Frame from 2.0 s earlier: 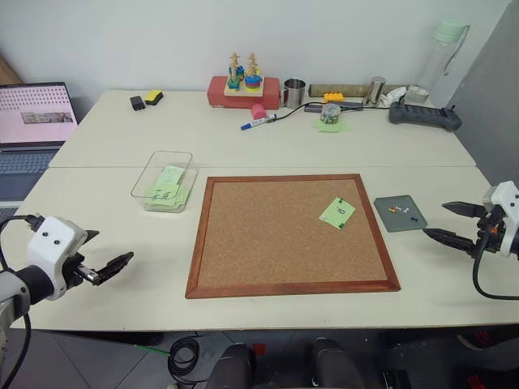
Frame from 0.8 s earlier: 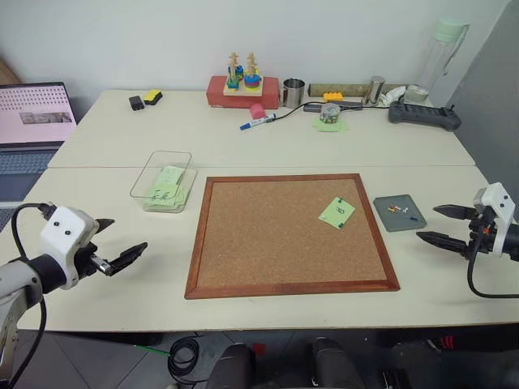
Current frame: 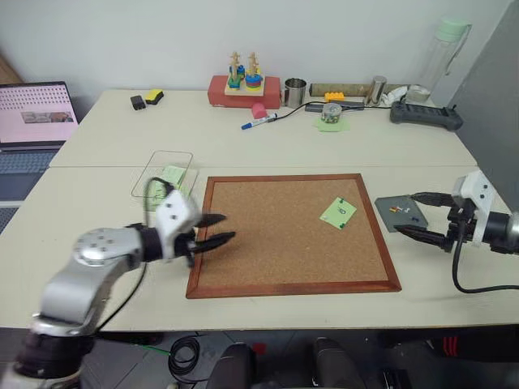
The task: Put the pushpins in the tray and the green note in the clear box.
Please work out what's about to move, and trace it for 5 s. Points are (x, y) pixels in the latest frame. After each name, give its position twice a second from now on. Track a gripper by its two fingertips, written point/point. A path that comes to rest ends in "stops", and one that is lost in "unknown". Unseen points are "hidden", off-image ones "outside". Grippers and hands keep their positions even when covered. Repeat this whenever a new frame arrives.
teal pushpin: (341, 200) (341, 200) (341, 200) (341, 200) (349, 201) (371, 203) (393, 205) hidden hidden hidden (408, 211)
left gripper: (236, 233)/(226, 217) (277, 232)/(274, 229) (277, 235)/(275, 233) stops
right gripper: (393, 226)/(410, 196) (347, 207)/(365, 182) (335, 204)/(350, 187) (336, 203)/(342, 195) (347, 202)/(349, 199) (369, 204)/(371, 201) (392, 206)/(394, 203) (391, 210)/(405, 202) (400, 211)/(416, 199) (397, 213)/(411, 202) (394, 214)/(407, 202)

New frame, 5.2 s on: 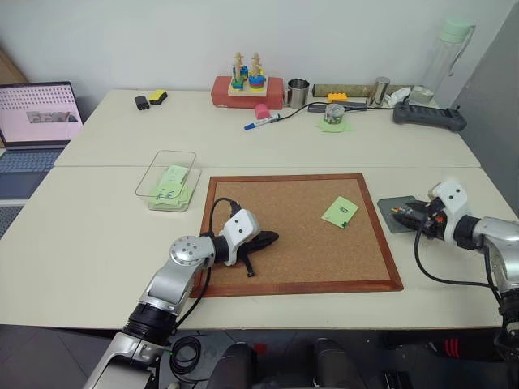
green pushpin: (344, 224) (344, 224) (344, 224) (343, 224) (343, 217) (362, 206) (394, 205) (398, 215) hidden hidden (399, 215)
right gripper: (392, 215)/(405, 203) (360, 220)/(370, 205) (337, 230)/(344, 216) (340, 227)/(342, 221) (341, 218)/(342, 215) (360, 207)/(361, 204) (392, 206)/(393, 203) (389, 218)/(398, 210) (348, 220)/(358, 207) (324, 222)/(332, 208) (322, 220)/(327, 213)

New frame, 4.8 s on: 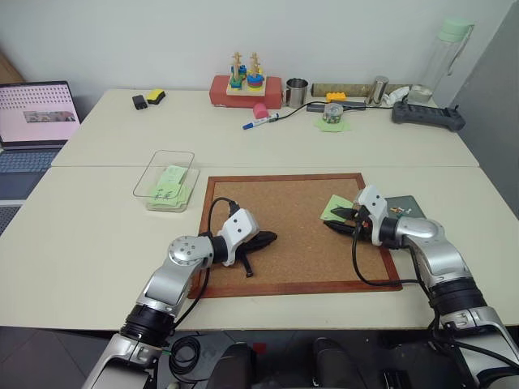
green paper note: (337, 210) (338, 206) (341, 198) (332, 203) (315, 217) (309, 220) (308, 220) (300, 211) (290, 201) (288, 200) (267, 189)
white pushpin: (326, 216) (326, 213) (327, 203) (319, 216) (306, 237) (302, 241) (300, 242) (304, 230) (390, 211) (412, 215) (410, 217)
left gripper: (277, 237)/(276, 234) (277, 237)/(275, 234) (277, 237)/(276, 234) (277, 213)/(268, 205) (305, 215)/(291, 207) (311, 220)/(299, 216) (307, 221)/(304, 219) (301, 210)/(298, 208) (291, 201)/(288, 199) (289, 200)/(287, 198) (268, 190)/(265, 188)
right gripper: (323, 222)/(330, 211) (322, 216)/(327, 211) (324, 206)/(328, 202) (316, 220)/(317, 213) (307, 241)/(303, 234) (301, 245)/(298, 238) (300, 246)/(298, 239) (305, 233)/(302, 227) (388, 214)/(390, 209) (405, 219)/(413, 213) (384, 212)/(395, 200)

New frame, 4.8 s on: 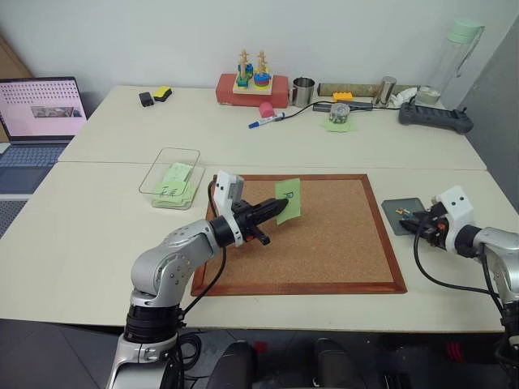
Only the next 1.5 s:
green paper note: (288, 200) (235, 172) (151, 148) (174, 174)
left gripper: (289, 201)/(286, 199) (236, 173)/(234, 172) (154, 149)/(152, 147) (165, 153)/(152, 151)
right gripper: (399, 222)/(412, 213) (362, 198)/(369, 180) (324, 184)/(328, 164) (322, 193)/(325, 172)

